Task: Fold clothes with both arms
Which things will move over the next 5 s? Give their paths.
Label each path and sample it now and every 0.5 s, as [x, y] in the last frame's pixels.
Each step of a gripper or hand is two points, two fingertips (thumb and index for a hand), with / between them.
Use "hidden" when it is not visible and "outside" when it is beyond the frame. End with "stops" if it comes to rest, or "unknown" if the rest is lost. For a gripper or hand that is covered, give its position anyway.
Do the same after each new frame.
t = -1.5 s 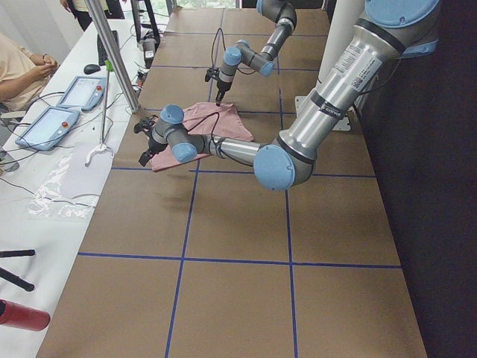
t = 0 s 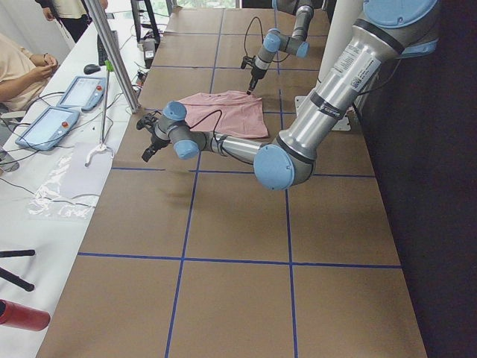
reacher tool with green handle: [103, 116] [103, 116] [103, 116] [103, 116] [101, 111] [93, 85] [84, 58] [73, 33] [54, 18] [53, 16] [52, 14]
robot's left gripper: [147, 160]/[159, 149] [161, 152]/[172, 140] [205, 139]/[211, 124] [249, 138]/[249, 122] [265, 138]/[263, 130] [267, 138]/[265, 131] [269, 138]/[267, 131] [268, 134]/[268, 134] stops
robot's right gripper: [249, 94]/[249, 94] [254, 92]/[255, 90] [258, 87]/[260, 81] [259, 86]/[260, 80] [259, 86]/[260, 80] [259, 86]/[260, 80] [259, 86]/[260, 80] [259, 86]/[260, 80] [260, 92]/[261, 85] [259, 97]/[261, 91] [257, 98]/[259, 93]

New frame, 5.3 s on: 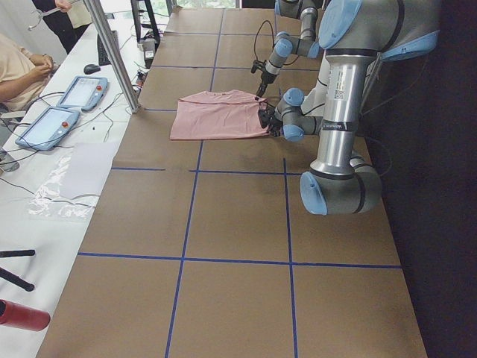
pink shirt: [220, 116] [220, 116] [220, 116] [220, 116] [220, 116] [220, 116] [220, 116] [230, 112] [240, 109] [242, 109] [236, 113]
reacher tool with green handle: [51, 12] [56, 16] [74, 14] hidden hidden hidden hidden hidden hidden hidden hidden
seated person's left-side hand: [48, 65]/[51, 69] [49, 67]/[53, 70] [48, 65]/[52, 69] [49, 65]/[52, 69] [49, 66]/[53, 69] [49, 51]/[51, 51] [49, 10]/[43, 1] [53, 6]/[50, 0] [56, 2]/[58, 0] [63, 4]/[66, 2] [72, 10]/[75, 7]
seated person's right-side hand: [48, 60]/[53, 66] [49, 61]/[54, 66] [50, 61]/[55, 67] [51, 61]/[56, 67] [50, 61]/[55, 67] [50, 61]/[56, 67] [54, 63]/[59, 69] [54, 62]/[60, 68] [55, 61]/[61, 66] [59, 46]/[66, 48] [65, 18]/[73, 17]
robot's left gripper: [268, 132]/[268, 132] [268, 132]/[268, 132] [268, 132]/[268, 132] [268, 132]/[268, 132] [268, 132]/[268, 132] [268, 132]/[268, 132] [268, 132]/[268, 132] [270, 127]/[270, 127] [282, 102]/[282, 101] [276, 93]/[276, 93] [245, 103]/[245, 102]
robot's right gripper: [257, 100]/[258, 95] [257, 101]/[258, 96] [257, 101]/[258, 97] [258, 102]/[259, 97] [258, 102]/[259, 97] [258, 102]/[259, 98] [258, 100]/[258, 100] [258, 98]/[258, 98] [266, 73]/[266, 73] [265, 68]/[265, 68] [244, 75]/[244, 75]

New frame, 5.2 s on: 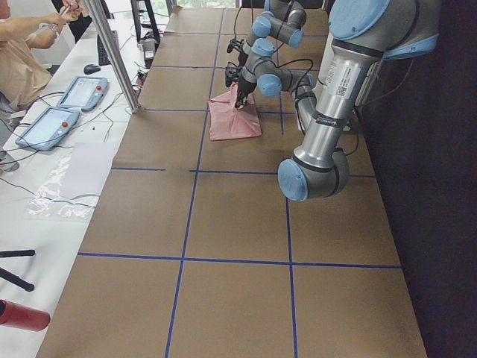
reacher tool with green handle: hidden hidden hidden hidden [41, 43] [38, 48] [34, 53] [36, 52] [38, 51] [37, 49] [30, 44]
seated person's left-side hand: [75, 12]/[79, 9] [73, 13]/[77, 10] [70, 13]/[75, 11] [67, 14]/[72, 13] [41, 49]/[47, 53] [34, 56]/[39, 61] [28, 60]/[33, 65] [25, 60]/[30, 64] [22, 59]/[28, 63] [21, 59]/[27, 63] [26, 63]/[33, 66]
seated person's right-side hand: [68, 7]/[75, 4] [68, 8]/[75, 5] [67, 8]/[75, 5] [67, 8]/[75, 6] [48, 30]/[53, 29] [44, 38]/[49, 36] [41, 44]/[46, 42] [40, 45]/[46, 44] [40, 47]/[46, 47] [37, 46]/[44, 46] [28, 38]/[33, 37]
robot's left gripper: [237, 107]/[237, 107] [219, 122]/[219, 121] [210, 131]/[211, 126] [202, 132]/[208, 118] [196, 131]/[206, 118] [170, 163]/[188, 151] [162, 221]/[182, 204] [175, 258]/[190, 234] [196, 272]/[207, 245] [195, 270]/[205, 243] [191, 268]/[203, 242]
robot's right gripper: [235, 81]/[235, 81] [220, 91]/[220, 91] [209, 98]/[212, 94] [208, 98]/[213, 89] [207, 80]/[210, 70] [209, 37]/[208, 28] [229, 13]/[227, 6] [243, 10]/[243, 3] [248, 9]/[248, 3] stops

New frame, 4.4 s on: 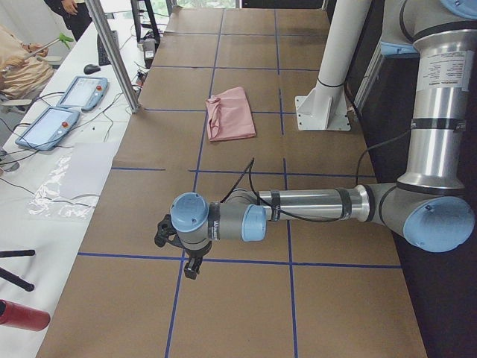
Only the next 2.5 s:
reacher tool with green handle: [39, 50] [31, 45] [24, 41] [19, 34] [21, 23] [23, 12]
seated person's left-side hand: [20, 58]/[26, 62] [25, 62]/[32, 65] [29, 65]/[37, 69] [32, 63]/[40, 66] [30, 43]/[36, 46] [28, 24]/[33, 27]
seated person's right-side hand: [39, 48]/[46, 48] [30, 40]/[36, 39] [22, 32]/[26, 30] [16, 24]/[19, 22] [21, 16]/[24, 13] [26, 8]/[29, 5]

